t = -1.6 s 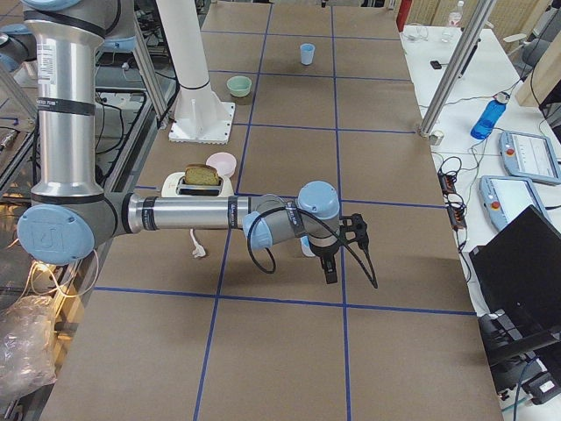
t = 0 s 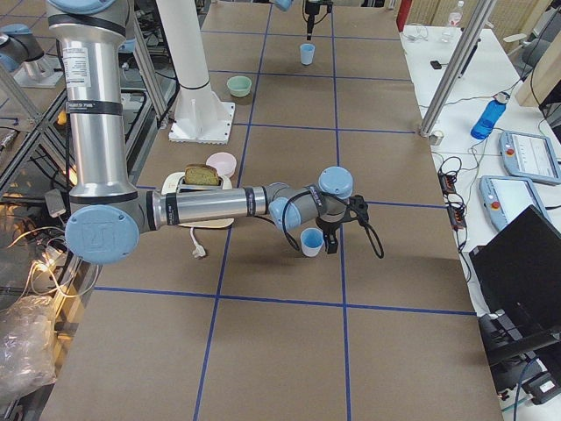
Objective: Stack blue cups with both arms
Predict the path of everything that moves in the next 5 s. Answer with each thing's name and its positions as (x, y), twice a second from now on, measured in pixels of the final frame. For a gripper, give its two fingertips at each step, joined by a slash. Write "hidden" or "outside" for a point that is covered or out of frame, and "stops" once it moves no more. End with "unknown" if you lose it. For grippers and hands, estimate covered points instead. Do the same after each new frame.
light blue cup: (307, 54) (307, 54) (307, 54) (308, 55) (316, 61) (320, 72) (320, 89) (319, 104) (316, 112) (314, 117) (314, 118)
right gripper: (331, 253)/(330, 247) (329, 256)/(326, 245) (328, 258)/(323, 243) (328, 258)/(323, 243) (327, 259)/(322, 244) (325, 260)/(320, 244) (322, 262)/(317, 246) (319, 263)/(315, 246) (319, 263)/(315, 246) (319, 261)/(315, 246) (321, 257)/(317, 245)
left gripper: (309, 40)/(309, 37) (306, 46)/(306, 42) (305, 49)/(305, 46) (308, 51)/(308, 48) (315, 56)/(315, 53) (319, 67)/(319, 64) (320, 83)/(320, 81) (319, 98)/(319, 95) (316, 106)/(316, 103) stops

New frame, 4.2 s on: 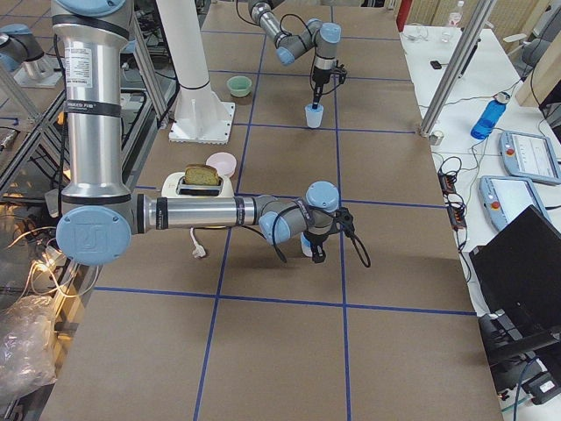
light blue cup: (311, 242) (312, 241) (313, 239) (314, 238) (320, 222) (327, 204) (330, 180) (323, 144) (317, 110) (315, 107) (313, 103)
right gripper: (319, 262)/(315, 246) (320, 259)/(316, 245) (322, 255)/(318, 245) (324, 251)/(321, 245) (330, 233)/(327, 227) (337, 213)/(334, 207) (338, 187)/(336, 182) (328, 151)/(327, 145) (318, 116)/(319, 111) (316, 112)/(317, 107) (313, 107)/(314, 103)
left gripper: (314, 110)/(315, 106) (315, 110)/(315, 105) (316, 109)/(316, 105) (317, 109)/(317, 104) (326, 91)/(326, 86) (335, 71)/(335, 67) (340, 54)/(340, 49) (338, 41)/(338, 37) (337, 29)/(337, 25) stops

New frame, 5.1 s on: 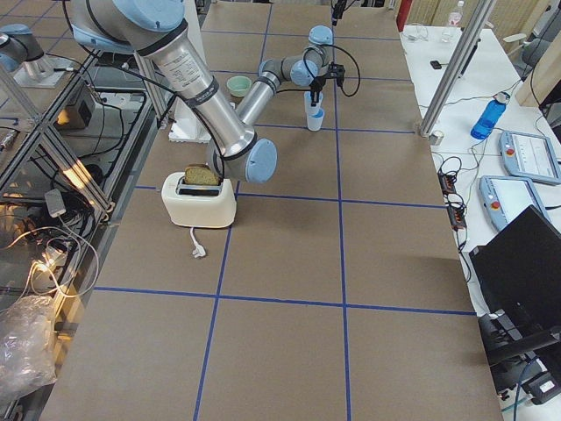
light blue cup: (313, 103) (315, 102) (318, 102) (320, 102) (318, 104) (317, 108) (316, 112) stops
right gripper: (313, 106)/(314, 102) (316, 106)/(316, 101) (319, 106)/(319, 101) (321, 105)/(321, 101) (319, 106)/(320, 102) (319, 107)/(320, 102) (319, 109)/(320, 103) (324, 115)/(324, 109) (346, 142)/(345, 136) (347, 190)/(346, 184) (347, 237)/(347, 231)

